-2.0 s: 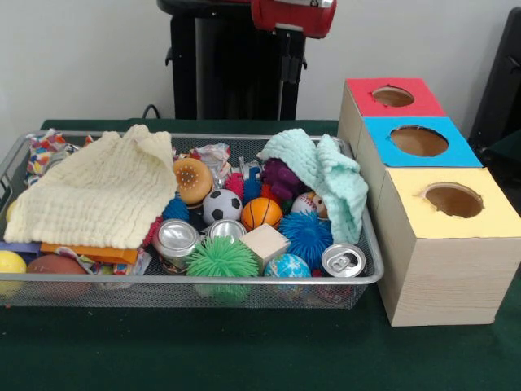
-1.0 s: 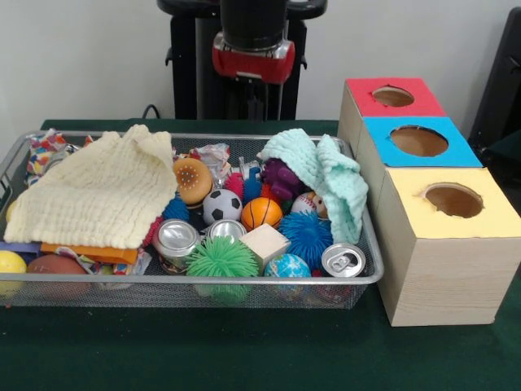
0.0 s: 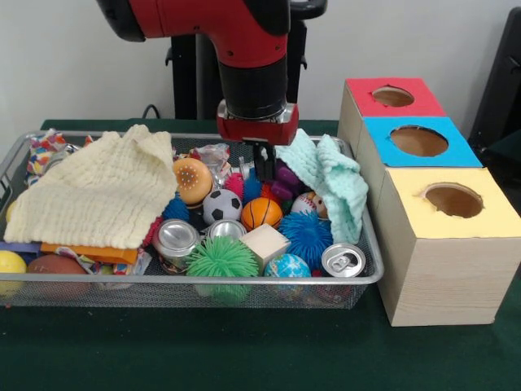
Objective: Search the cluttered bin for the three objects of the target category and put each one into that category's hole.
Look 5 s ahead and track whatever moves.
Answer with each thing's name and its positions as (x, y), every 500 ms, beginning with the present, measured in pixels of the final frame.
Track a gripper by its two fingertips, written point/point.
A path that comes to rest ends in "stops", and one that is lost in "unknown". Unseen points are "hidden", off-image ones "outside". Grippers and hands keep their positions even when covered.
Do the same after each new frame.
pale yellow cloth: (101, 191) (101, 191) (101, 191) (101, 191) (101, 191) (100, 191) (99, 192) (91, 194) (88, 192) (89, 193) (93, 199)
gripper: (264, 176)/(264, 176) (248, 183)/(248, 183) (227, 194)/(227, 194) (226, 197)/(226, 197) (216, 200)/(216, 200) (180, 211)/(180, 211) (168, 220)/(168, 220) (142, 207)/(139, 207) (146, 204)/(119, 200) (151, 205)/(124, 202) (144, 226)/(116, 223)

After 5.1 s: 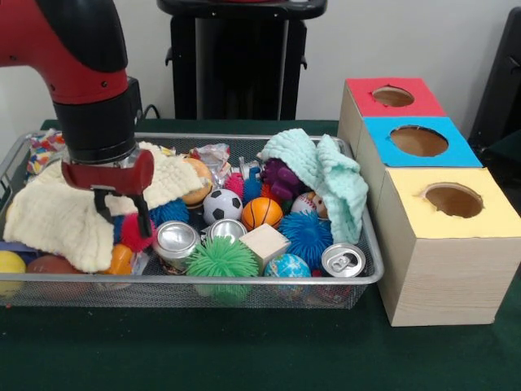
pale yellow cloth: (94, 200) (94, 203) (94, 202) (99, 204) (99, 203) (99, 203) (101, 205) stops
pink spiky ball: (137, 232) (135, 235) (135, 235) (138, 233) (138, 233) (138, 233) (138, 233) hidden hidden hidden (147, 246)
aluminium drink can: (175, 248) (175, 248) (175, 248) (175, 248) (175, 248) (175, 248) (178, 245) (183, 241) stops
gripper: (140, 233)/(112, 231) (135, 241)/(105, 240) (137, 237)/(106, 236) (124, 207)/(89, 205) (105, 179)/(68, 176) (120, 193)/(85, 191) (150, 227)/(118, 227) (137, 267)/(135, 267) (138, 266)/(138, 266) (139, 245)/(139, 245) (155, 175)/(155, 175)

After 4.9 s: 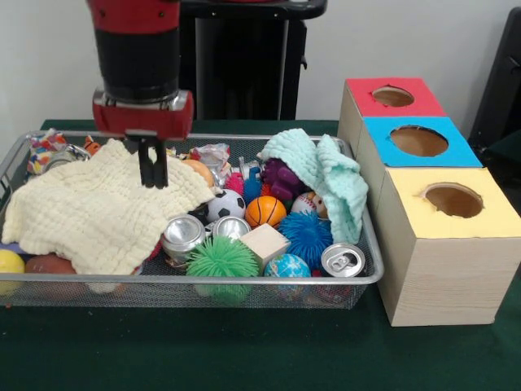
pale yellow cloth: (103, 208) (103, 208) (103, 208) (103, 208) (106, 210) (120, 222) (129, 237) (135, 239) (136, 233) (164, 221) (216, 177)
gripper: (150, 189)/(150, 189) (175, 142)/(175, 142) (184, 153)/(150, 152) (149, 183)/(117, 181) (150, 225)/(120, 224) (180, 272)/(151, 272) (177, 295)/(177, 295) (191, 292)/(191, 292) (188, 246)/(188, 246) (203, 172)/(203, 172) (243, 111)/(243, 111)

